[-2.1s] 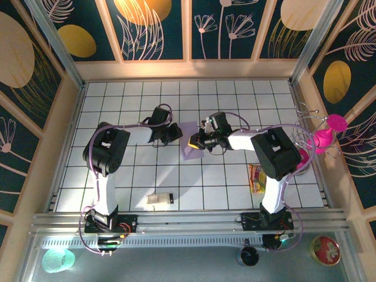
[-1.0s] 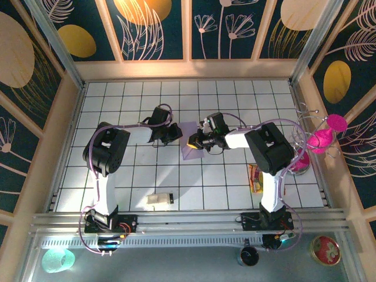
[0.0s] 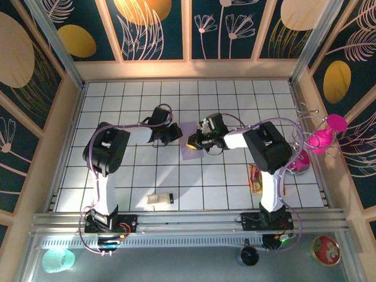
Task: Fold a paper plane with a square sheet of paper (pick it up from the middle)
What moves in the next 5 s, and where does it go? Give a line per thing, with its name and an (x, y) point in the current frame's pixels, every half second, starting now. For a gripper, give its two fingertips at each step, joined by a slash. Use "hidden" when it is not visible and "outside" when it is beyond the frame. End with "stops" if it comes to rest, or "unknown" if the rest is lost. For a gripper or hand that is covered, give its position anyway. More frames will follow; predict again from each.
robot's left gripper: (180, 136)/(181, 135) (180, 136)/(181, 135) (180, 136)/(181, 135) (180, 136)/(181, 135) (174, 126)/(177, 124) (175, 127)/(175, 127) (182, 138)/(182, 138) (181, 142)/(181, 142) (181, 142)/(181, 142) (182, 142)/(182, 142) (186, 138)/(186, 138)

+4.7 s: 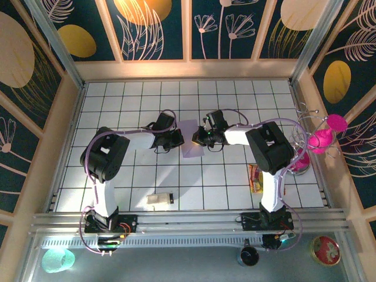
robot's left gripper: (182, 142)/(182, 142) (190, 144)/(190, 144) (190, 150)/(190, 150) (189, 152)/(189, 152) (186, 157)/(186, 157) stops
robot's right gripper: (193, 141)/(193, 141) (193, 141)/(193, 141) (193, 141)/(193, 141) (193, 141)/(193, 141) (193, 141)/(193, 141) (193, 141)/(193, 141) (193, 141)/(193, 141) (191, 142)/(192, 142) (192, 144)/(192, 144) (203, 134)/(203, 134) (195, 141)/(195, 141)

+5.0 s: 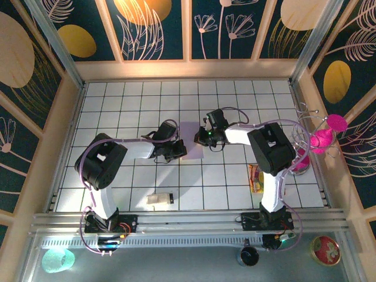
robot's left gripper: (185, 154)/(185, 154) (192, 143)/(192, 143) (189, 151)/(189, 151) (180, 160)/(180, 160) (181, 140)/(184, 139) (184, 140)/(187, 139) (183, 140)/(186, 139) (181, 143)/(183, 142) stops
robot's right gripper: (195, 141)/(195, 141) (195, 140)/(195, 140) (195, 140)/(195, 140) (195, 140)/(195, 140) (196, 131)/(199, 133) (199, 135)/(203, 138) (197, 137)/(200, 140) (194, 139)/(199, 143) (193, 140)/(197, 144) (189, 139)/(192, 142) (189, 144)/(190, 145)

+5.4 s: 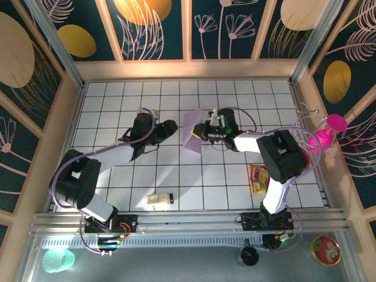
purple paper sheet: (193, 130) (189, 120) (188, 119) (187, 121) (170, 115) (167, 117) (179, 132) (179, 132) (179, 132) (186, 136) (190, 139)
robot's left gripper: (170, 131)/(177, 126) (177, 129)/(185, 122) (184, 128)/(187, 123) (185, 127)/(185, 127) (169, 120)/(169, 120) (163, 126)/(163, 126) (180, 135)/(188, 135) (156, 135)/(169, 128) (150, 137)/(165, 128) (156, 139)/(169, 130) (169, 146)/(179, 141)
robot's right gripper: (191, 131)/(191, 131) (189, 123)/(189, 123) (188, 123)/(188, 123) (193, 122)/(195, 125) (213, 116)/(218, 120) (220, 119)/(226, 123) (223, 122)/(229, 127) (190, 127)/(196, 129) (173, 136)/(179, 137) (186, 145)/(192, 144) (190, 136)/(195, 137)

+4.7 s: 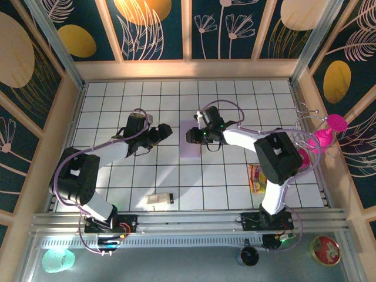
robot's left gripper: (160, 140)/(171, 132) (172, 149)/(180, 144) (176, 153)/(180, 151) (180, 152)/(183, 150) (182, 148)/(186, 145) (181, 142)/(186, 138) (183, 140)/(186, 138) (183, 139)/(185, 138) (184, 139)/(184, 139) stops
robot's right gripper: (187, 139)/(193, 139) (191, 137)/(196, 138) (193, 141)/(197, 143) (193, 141)/(197, 143) (193, 141)/(197, 143) (193, 141)/(197, 143) (194, 140)/(198, 142) (194, 139)/(199, 142) (194, 131)/(205, 131) (182, 148)/(193, 141) (184, 152)/(194, 144)

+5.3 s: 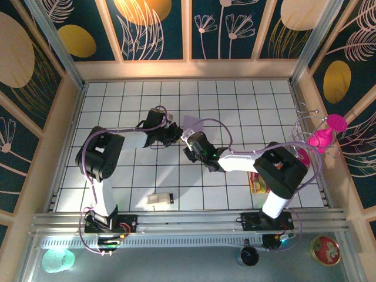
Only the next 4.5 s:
purple paper sheet: (193, 136) (192, 137) (191, 139) (189, 143) (188, 145) stops
robot's left gripper: (184, 136)/(184, 136) (184, 136)/(185, 135) (176, 129)/(179, 126) (185, 126)/(186, 125) (184, 134)/(185, 134) (184, 134)/(185, 133) (184, 134)/(185, 133) (184, 134)/(185, 133) (184, 134)/(185, 133) (179, 127)/(181, 126)
robot's right gripper: (187, 148)/(193, 143) (188, 146)/(188, 146) (185, 147)/(185, 147) (180, 153)/(181, 153) (184, 154)/(184, 154) (188, 150)/(188, 150) stops

